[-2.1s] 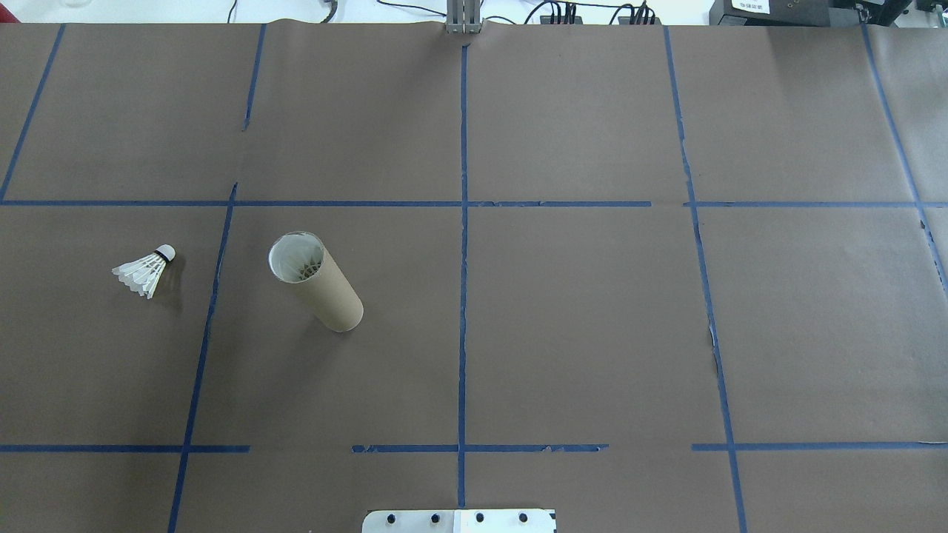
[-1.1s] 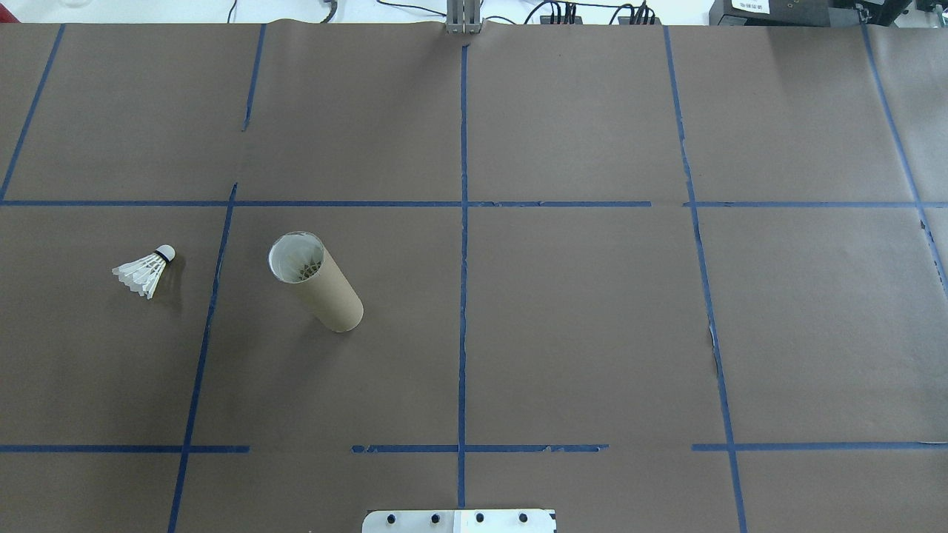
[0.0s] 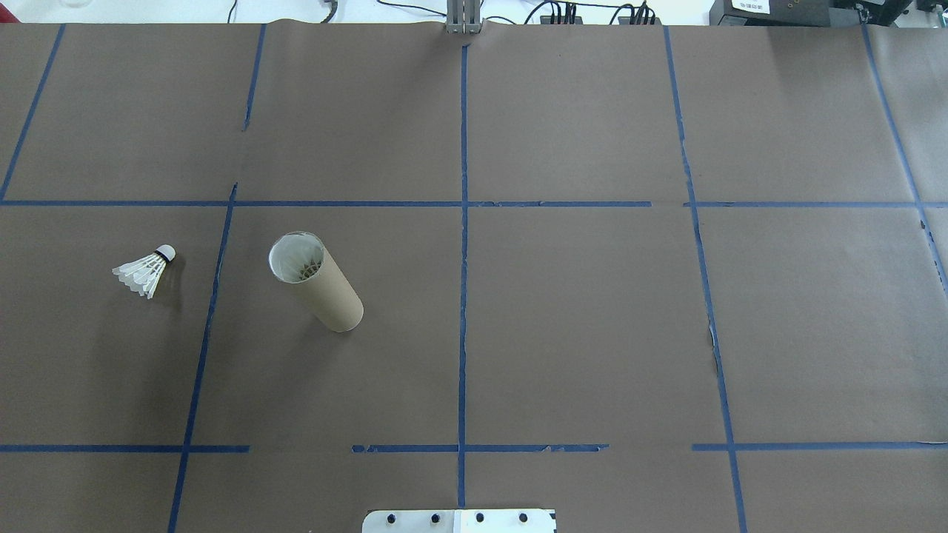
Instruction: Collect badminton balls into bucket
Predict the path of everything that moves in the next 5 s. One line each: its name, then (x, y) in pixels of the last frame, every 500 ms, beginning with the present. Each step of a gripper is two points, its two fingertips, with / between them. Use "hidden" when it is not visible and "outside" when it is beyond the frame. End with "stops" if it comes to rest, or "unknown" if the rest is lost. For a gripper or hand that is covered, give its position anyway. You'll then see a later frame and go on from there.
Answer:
white feather shuttlecock: (144, 272) (144, 272) (144, 272) (144, 272) (144, 272) (143, 275) (141, 281) (135, 285) (133, 286) (164, 253) (187, 213)
black two-finger gripper: outside outside (73, 221)/(47, 264) (121, 237)/(103, 281) (147, 246)/(132, 285) (150, 262)/(139, 278) (145, 272)/(142, 276) (141, 274)/(138, 279) (141, 273)/(138, 279) (180, 239)/(176, 244) (212, 198)/(205, 202)

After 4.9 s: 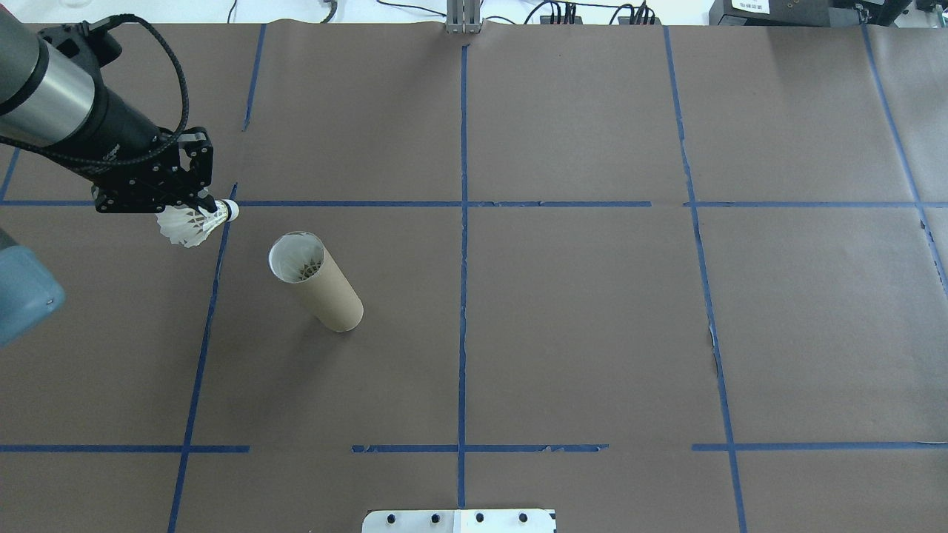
white feather shuttlecock: (193, 221) (181, 202) (225, 224) (255, 230) (274, 243) (298, 258) stops
black two-finger gripper: (216, 206)/(210, 209) (210, 187)/(202, 192) (258, 215)/(249, 219) (285, 223)/(276, 225) (296, 234)/(287, 237) (319, 220)/(248, 223) (313, 195)/(221, 206) (180, 137)/(105, 133) (19, 111)/(0, 107) outside outside

